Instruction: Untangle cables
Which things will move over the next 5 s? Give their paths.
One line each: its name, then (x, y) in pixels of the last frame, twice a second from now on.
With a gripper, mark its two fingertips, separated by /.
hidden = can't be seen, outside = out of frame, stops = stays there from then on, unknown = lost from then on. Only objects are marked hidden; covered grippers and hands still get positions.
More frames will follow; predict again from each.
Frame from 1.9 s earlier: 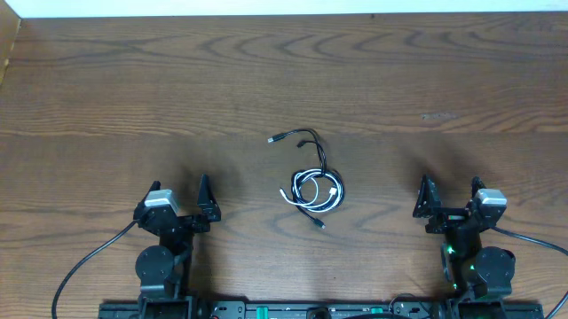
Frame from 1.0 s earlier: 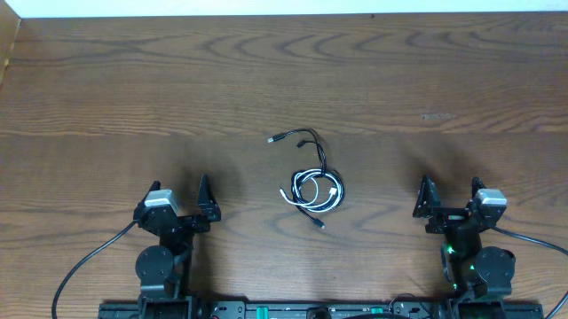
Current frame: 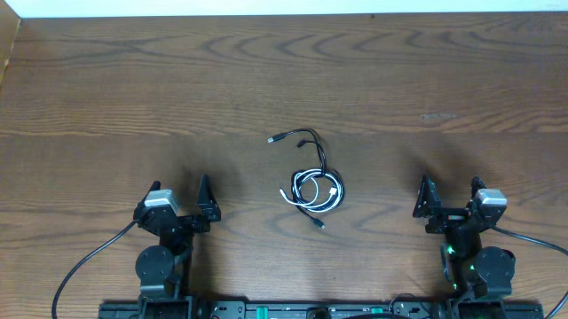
white cable: (316, 191) (316, 191) (316, 191) (316, 191) (316, 191) (316, 191) (316, 191) (314, 190) (318, 169) (312, 166) (301, 175)
black cable: (313, 175) (313, 175) (313, 175) (313, 175) (313, 175) (313, 175) (313, 175) (313, 175) (319, 154) (311, 159) (301, 169)
robot's left gripper: (160, 183)/(205, 177) (170, 183)/(213, 179) (172, 157)/(217, 155) (189, 130)/(232, 127) (240, 120)/(281, 124) (280, 156)/(303, 157) (293, 185)/(310, 186) (295, 185)/(297, 185) (298, 158)/(300, 158) (291, 160)/(293, 160) (276, 171)/(278, 171)
robot's right gripper: (425, 176)/(471, 178) (419, 177)/(463, 177) (415, 171)/(461, 166) (405, 139)/(450, 132) (391, 116)/(431, 113) (386, 120)/(422, 118) (386, 122)/(421, 120) (386, 121)/(421, 120) (342, 119)/(368, 118) (321, 112)/(344, 112) (312, 145)/(332, 134)

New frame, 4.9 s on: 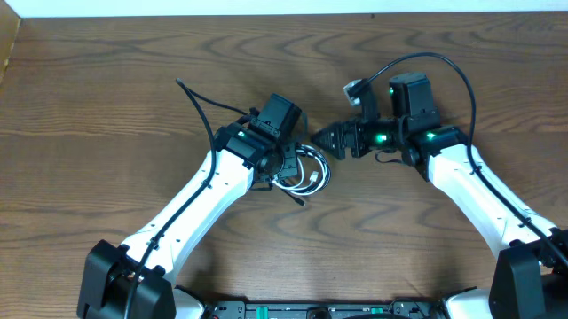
white cable: (302, 172) (298, 188) (302, 187) (305, 186) (298, 157) (298, 132) (301, 128) (295, 146) (295, 160) (298, 159) (296, 153)
black cable: (302, 167) (298, 180) (302, 178) (306, 175) (302, 143) (301, 120) (302, 119) (297, 135) (297, 150) (297, 149) (295, 144)
robot's left gripper: (279, 167)/(281, 167) (276, 183)/(278, 182) (281, 185)/(283, 185) (284, 180)/(286, 180) (274, 158)/(276, 158) (276, 115)/(278, 115) (286, 132)/(287, 132) (272, 144)/(274, 144) (280, 155)/(282, 155) (288, 159)/(289, 159) (275, 150)/(276, 150)
robot's right gripper: (312, 139)/(334, 130) (300, 164)/(313, 149) (291, 140)/(297, 135) (301, 137)/(301, 137) (317, 129)/(317, 129) (322, 139)/(322, 139) (303, 119)/(310, 119) (305, 120)/(320, 119) (290, 145)/(304, 134) (290, 141)/(297, 135) (316, 123)/(316, 123)

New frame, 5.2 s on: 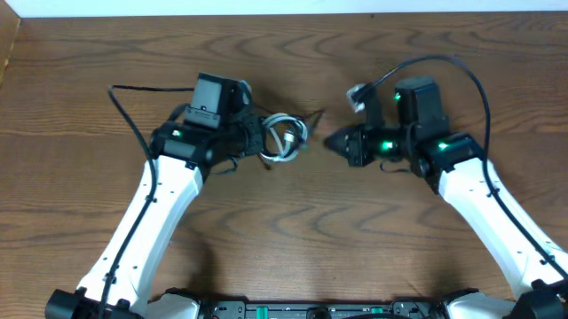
white cable: (283, 137) (288, 141) (301, 150) (318, 162) (324, 171) (329, 178) (329, 181) (328, 183) (326, 186) stops
black cable: (286, 135) (292, 141) (304, 147) (319, 157) (326, 164) (331, 162) (331, 167) (329, 174) (325, 179) (326, 183) (325, 184)
robot's left gripper: (262, 136)/(263, 136) (264, 126)/(265, 126) (279, 142)/(280, 142) (300, 152)/(300, 153) (309, 162)/(310, 163) (315, 166)/(315, 167) stops
robot's right gripper: (325, 141)/(325, 141) (312, 156)/(312, 156) (324, 130)/(343, 118) (331, 138)/(343, 119) (316, 139)/(330, 126) (355, 117)/(379, 116) (346, 111)/(367, 101) (329, 145)/(343, 122) (310, 153)/(324, 131) (319, 91)/(344, 83) (323, 111)/(344, 105)

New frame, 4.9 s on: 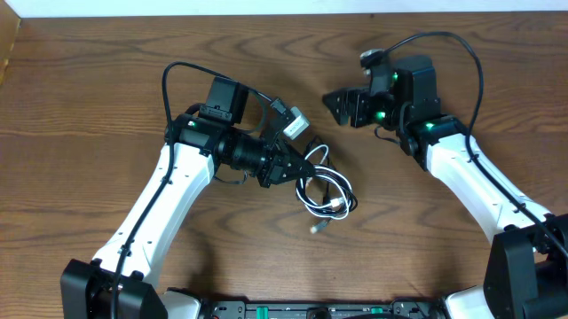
white cable: (324, 187) (321, 180) (318, 173) (316, 164) (319, 147) (317, 137) (298, 145) (296, 148) (309, 152) (305, 156) (288, 144)
black cable: (327, 186) (322, 179) (317, 173) (315, 165) (321, 152) (320, 142) (297, 142) (295, 144) (307, 152) (302, 153) (309, 138)
robot's left gripper: (314, 170)/(315, 171) (312, 165)/(313, 166) (304, 152)/(305, 153) (302, 150)/(303, 151) (300, 146)/(301, 147) (284, 142)/(286, 141) (276, 141)/(277, 141) (284, 136)/(285, 136) (293, 136)/(294, 136) (293, 136)/(294, 135) (264, 125)/(265, 124)
robot's right gripper: (323, 102)/(347, 97) (332, 135)/(342, 124) (337, 145)/(346, 131) (314, 164)/(326, 146) (323, 140)/(323, 140) (351, 121)/(351, 121) (372, 107)/(373, 107) (341, 139)/(362, 135) (320, 139)/(341, 133) (306, 142)/(317, 144) (370, 143)/(370, 143)

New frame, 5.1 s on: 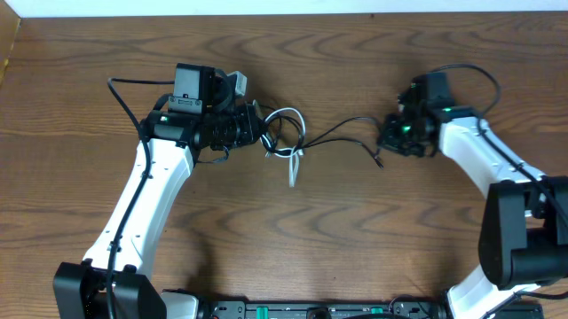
white cable: (285, 142) (288, 138) (291, 134) (295, 132) (306, 136) (316, 139) (317, 150) (318, 151) (319, 145) (327, 145) (336, 145)
black cable: (311, 135) (307, 132) (303, 129) (302, 127) (312, 128) (322, 129) (330, 140) (327, 137) (325, 130) (334, 132) (343, 133)
robot's left gripper: (264, 127)/(266, 126) (264, 124)/(265, 124) (274, 103)/(275, 102) (283, 107)/(284, 106) (271, 120)/(272, 120) (303, 109)/(304, 109) (308, 113)/(309, 113) (308, 113)/(309, 113) (306, 115)/(307, 115) (271, 132)/(291, 123) (294, 144)/(316, 142)
robot's right gripper: (381, 140)/(381, 140) (355, 132)/(373, 136) (306, 142)/(321, 140) (304, 150)/(310, 150) (370, 118)/(370, 118) (382, 132)/(410, 138) (350, 113)/(379, 108) (319, 134)/(341, 125) (334, 130)/(334, 130) (355, 130)/(355, 130) (346, 133)/(346, 133)

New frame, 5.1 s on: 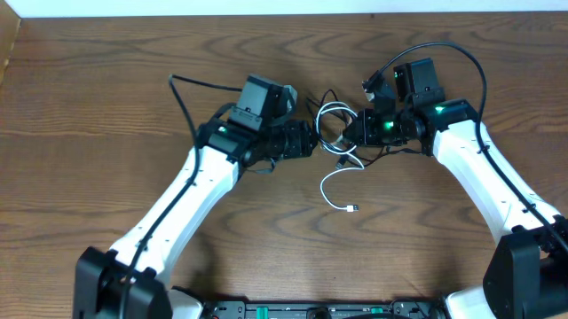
black cable: (344, 134) (344, 132) (344, 131) (336, 134) (342, 131) (338, 154) (338, 158) (338, 159) (339, 158) (341, 156) (342, 151)
robot's left gripper: (295, 141)/(317, 139) (319, 138)/(329, 135) (328, 134)/(329, 134) (332, 117)/(333, 117) (317, 93)/(317, 92) (290, 136)/(310, 132) (314, 152)/(336, 151) (330, 164)/(349, 161) (331, 168)/(348, 163) (335, 163)/(336, 163) (295, 124)/(296, 124)
robot's right gripper: (345, 134)/(345, 134) (345, 134)/(345, 134) (357, 137)/(357, 137) (355, 145)/(355, 145) (364, 143)/(364, 143) (370, 147)/(370, 147) (370, 148)/(370, 148) (370, 148)/(370, 148) (370, 148)/(370, 148) (373, 148)/(373, 148) (377, 150)/(377, 150)

